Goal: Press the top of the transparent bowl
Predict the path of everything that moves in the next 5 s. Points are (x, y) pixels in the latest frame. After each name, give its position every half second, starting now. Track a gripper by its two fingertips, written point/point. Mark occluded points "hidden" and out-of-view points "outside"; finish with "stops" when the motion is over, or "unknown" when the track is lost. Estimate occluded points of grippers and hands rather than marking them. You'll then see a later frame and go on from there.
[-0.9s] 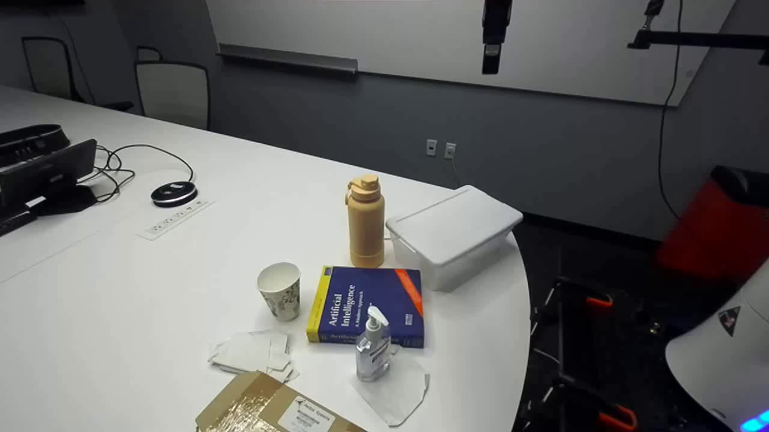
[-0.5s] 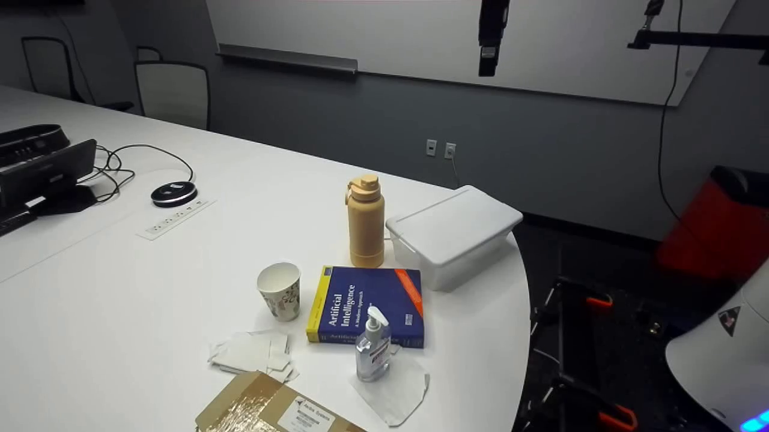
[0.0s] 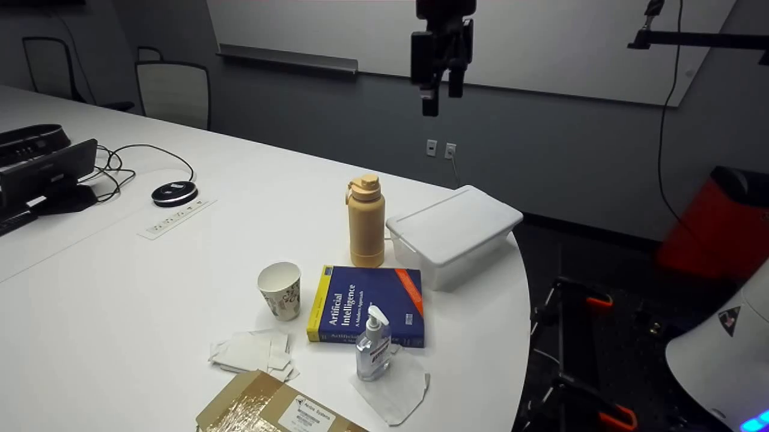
gripper: (451, 98)/(428, 115) (420, 137)/(381, 160) (410, 179)/(362, 206) (380, 232)/(361, 243) (364, 270)/(364, 270) (364, 284)/(363, 285) (368, 297)/(367, 297) (373, 308)/(373, 308) stops

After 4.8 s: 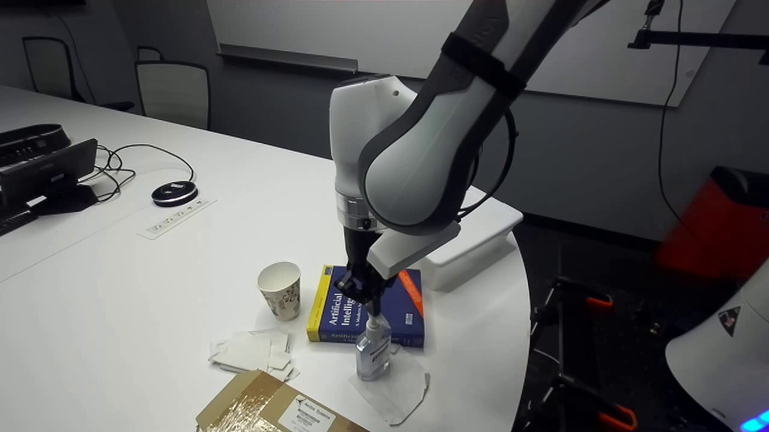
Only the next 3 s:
gripper: (373, 310)/(373, 310) (374, 314)/(374, 314) (374, 313)/(373, 314) (372, 311)/(372, 311) (360, 300)/(360, 300) (353, 259)/(351, 260) (360, 209)/(333, 226)

